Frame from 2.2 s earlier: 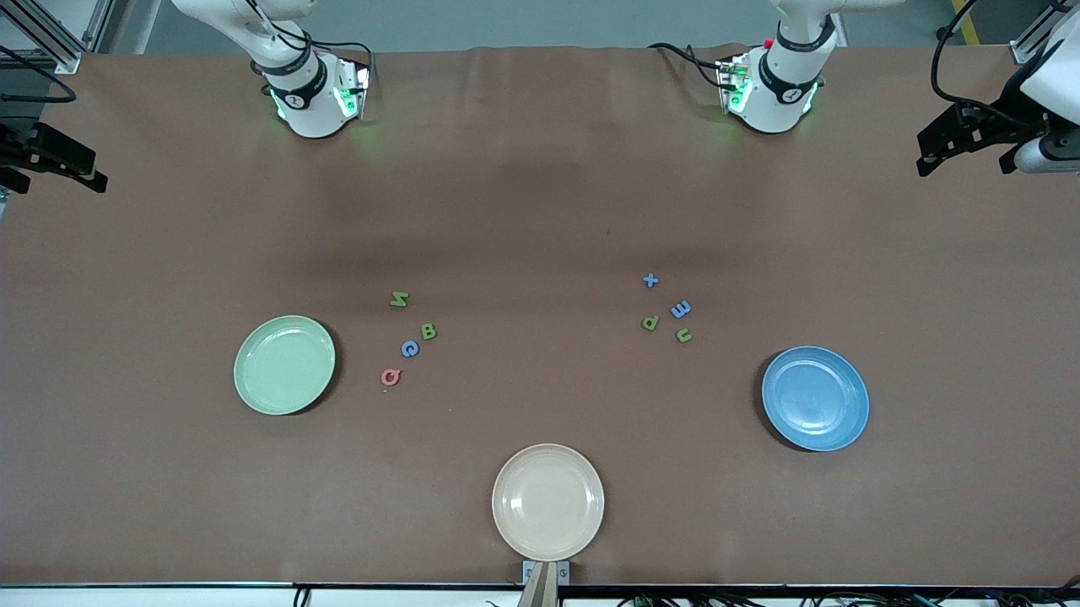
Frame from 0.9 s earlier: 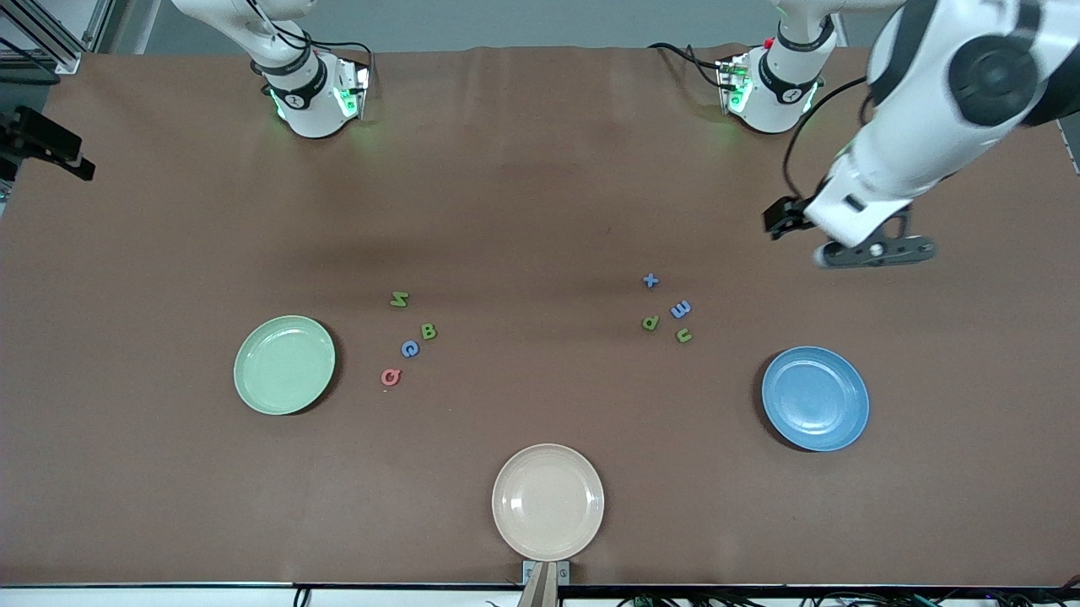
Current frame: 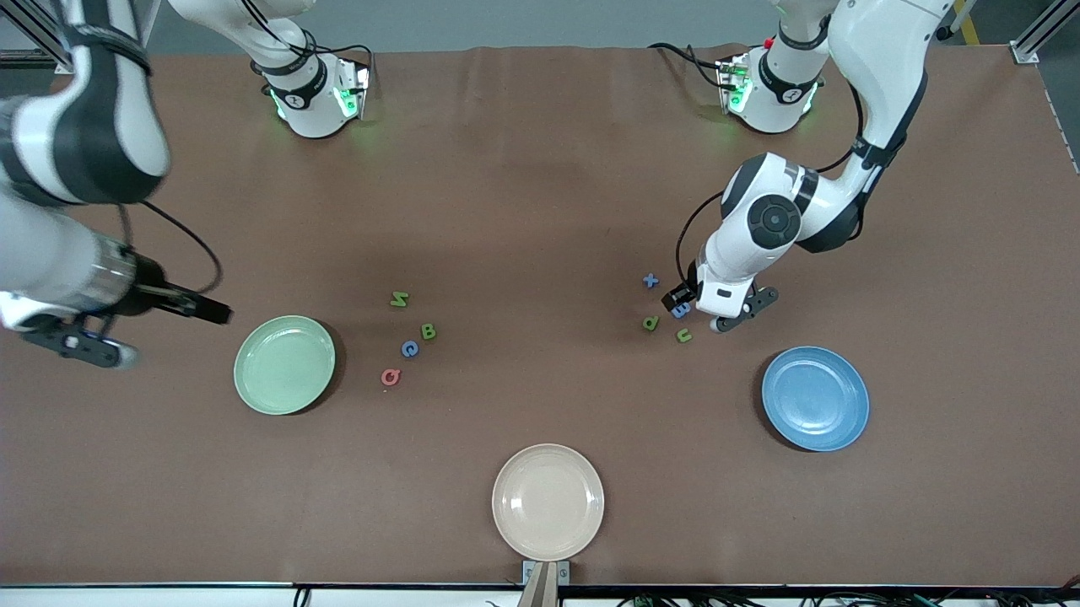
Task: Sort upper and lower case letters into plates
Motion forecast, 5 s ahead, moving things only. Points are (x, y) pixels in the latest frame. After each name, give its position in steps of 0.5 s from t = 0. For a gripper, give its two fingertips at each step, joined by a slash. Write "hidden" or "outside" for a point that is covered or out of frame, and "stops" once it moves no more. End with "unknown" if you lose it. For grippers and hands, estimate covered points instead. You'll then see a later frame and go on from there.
red letter Q: (390, 378) hidden hidden hidden hidden hidden (277, 363) (284, 355) (289, 354) hidden (290, 354)
blue letter m: (680, 309) hidden hidden hidden hidden hidden hidden (798, 379) stops
robot's left gripper: (671, 305)/(699, 287) (666, 317)/(691, 299) (670, 318)/(692, 303) (679, 324)/(693, 314) (768, 358)/(784, 348) (815, 385)/(831, 375) (794, 386)/(831, 364) (717, 365)/(752, 341) (695, 351)/(724, 329) (677, 347)/(704, 326) (678, 338)/(691, 328)
robot's right gripper: (169, 298)/(223, 314) (304, 335)/(343, 361) (368, 346)/(398, 373) (375, 362)/(402, 387) (383, 372)/(399, 387) (364, 376)/(376, 387) (272, 364)/(287, 374) (271, 353)/(284, 361) (271, 345)/(295, 360) (285, 338)/(325, 353) (347, 322)/(389, 330)

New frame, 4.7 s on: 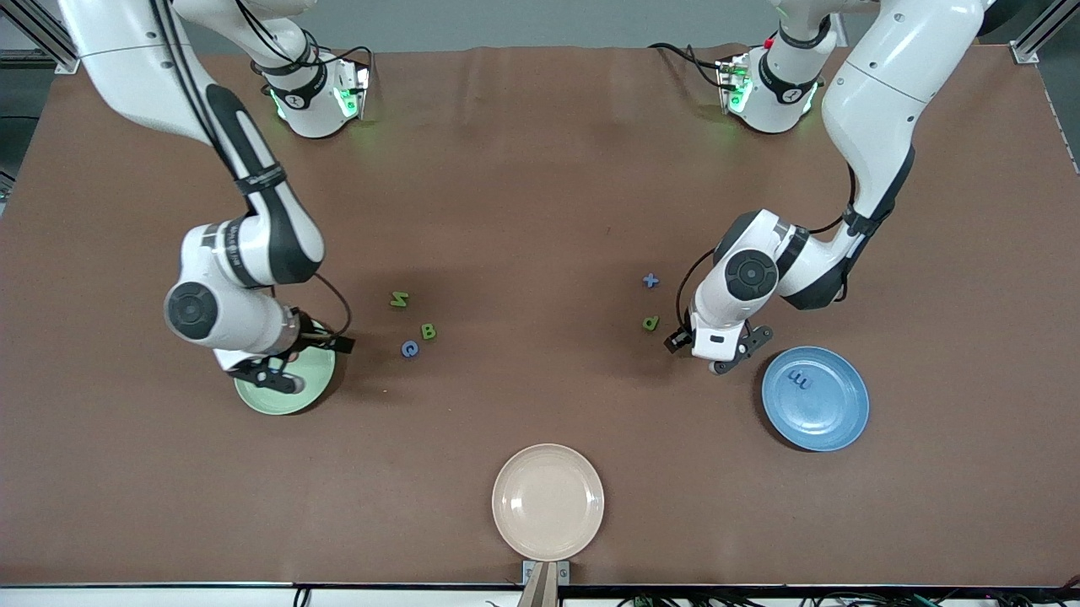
green letter N: (400, 300) (400, 300) (400, 300) (400, 300) hidden (321, 342) hidden (316, 357) hidden hidden (316, 357)
robot's left gripper: (675, 344)/(700, 325) (681, 337)/(690, 330) (715, 359)/(725, 352) (806, 381)/(816, 373) (817, 386)/(846, 367) (716, 373)/(749, 345) (651, 348)/(680, 318) (645, 343)/(671, 312) (641, 338)/(664, 312) (642, 334)/(657, 317) (655, 346)/(666, 333)
robot's right gripper: (310, 332)/(351, 344) (361, 315)/(401, 323) (382, 300)/(419, 306) (389, 299)/(411, 303) (387, 309)/(402, 312) (319, 346)/(335, 348) (297, 355)/(312, 357) (294, 359)/(325, 364) (302, 355)/(341, 373) (376, 349)/(412, 372) (394, 346)/(426, 367)

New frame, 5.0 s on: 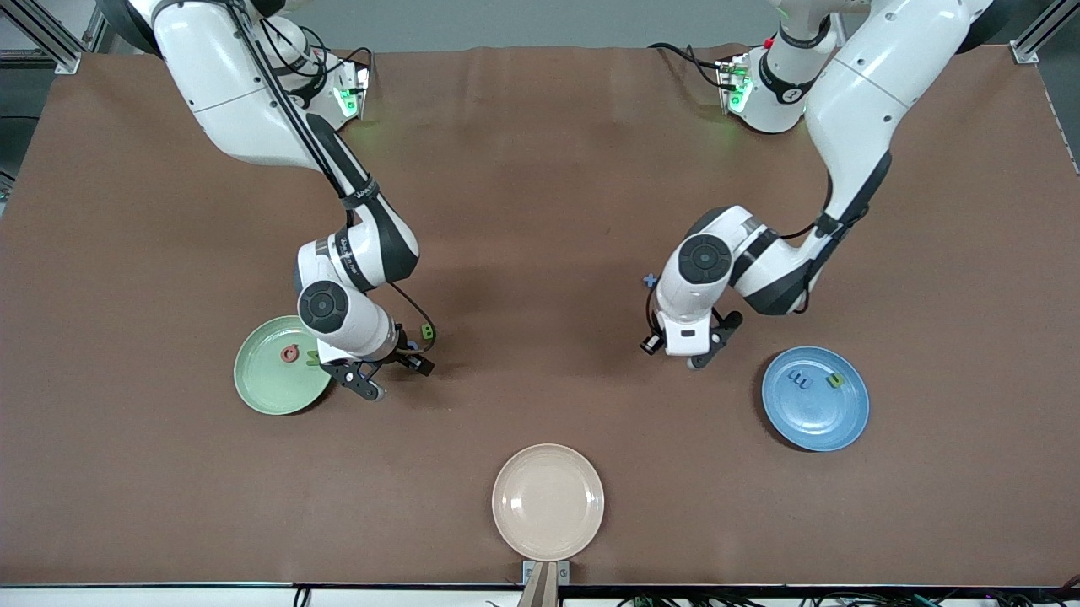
blue letter G: (410, 349) (410, 349) hidden hidden hidden hidden hidden (294, 379) stops
robot's left gripper: (656, 347)/(668, 334) (733, 388)/(746, 376) (806, 401)/(820, 391) (827, 406)/(843, 396) (832, 406)/(847, 397) (829, 405)/(844, 396) (819, 410)/(852, 389) (801, 409)/(838, 385) (744, 373)/(783, 349) (673, 329)/(709, 304) (649, 308)/(680, 281)
robot's right gripper: (394, 346)/(426, 366) (403, 345)/(422, 356) (395, 351)/(408, 359) (317, 359)/(332, 366) (274, 374)/(289, 380) (280, 375)/(304, 385) (286, 354)/(326, 375) (393, 324)/(422, 356) (423, 318)/(445, 351) (428, 328)/(439, 344) (419, 330)/(429, 343)

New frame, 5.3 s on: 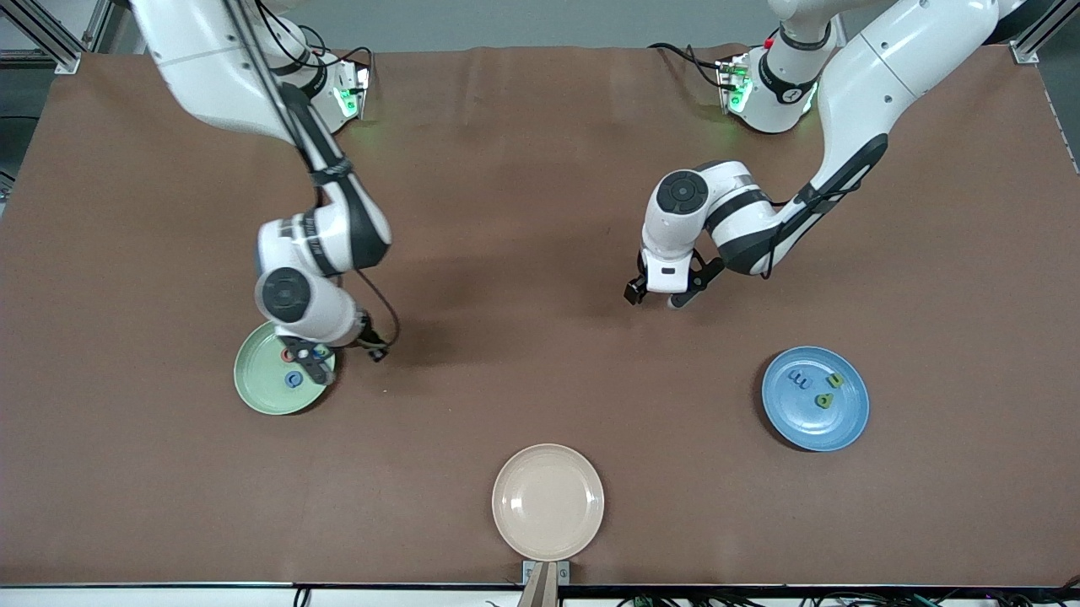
robot's left gripper: (638, 298)/(666, 273) (638, 289)/(660, 271) (643, 287)/(652, 280) (655, 315)/(664, 307) (688, 355)/(699, 348) (754, 377)/(766, 371) (802, 388)/(815, 382) (805, 402)/(848, 382) (863, 380)/(920, 361) (922, 314)/(995, 300) (955, 220)/(1034, 212)
robot's right gripper: (366, 331)/(378, 344) (300, 327)/(314, 337) (285, 326)/(298, 335) (286, 321)/(309, 337) (255, 324)/(296, 341) (153, 313)/(208, 320) (98, 308)/(158, 313) (91, 307)/(152, 311) (70, 276)/(134, 281) (52, 234)/(118, 239) (26, 205)/(96, 209)

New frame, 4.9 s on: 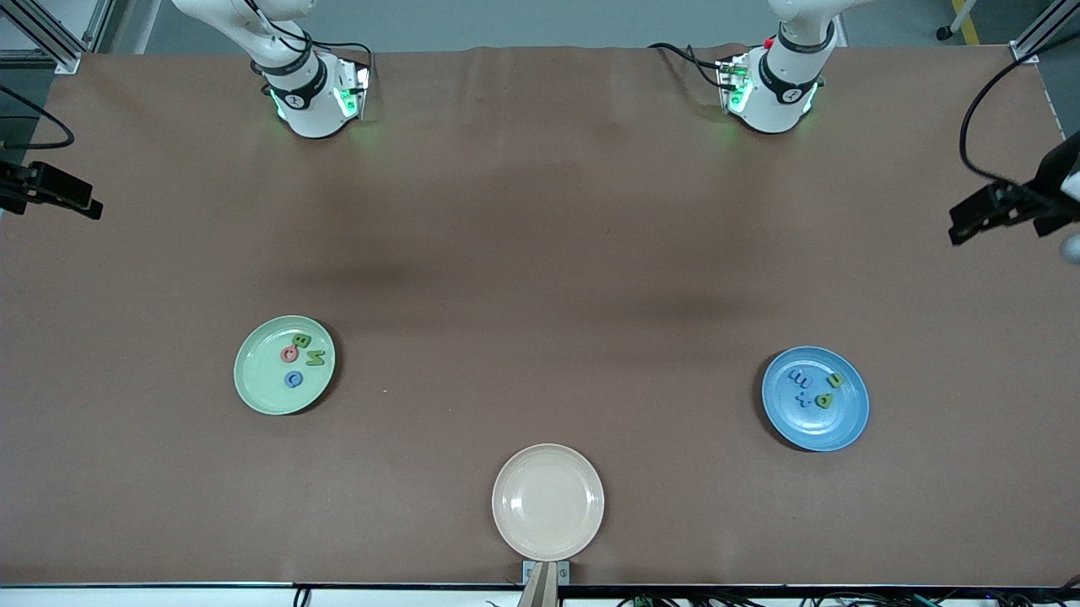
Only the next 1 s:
robot's left gripper: (952, 243)/(1030, 235) (927, 179)/(1005, 174) (914, 167)/(989, 164)
robot's right gripper: (31, 210)/(100, 214) (10, 179)/(84, 182) (17, 168)/(92, 169)

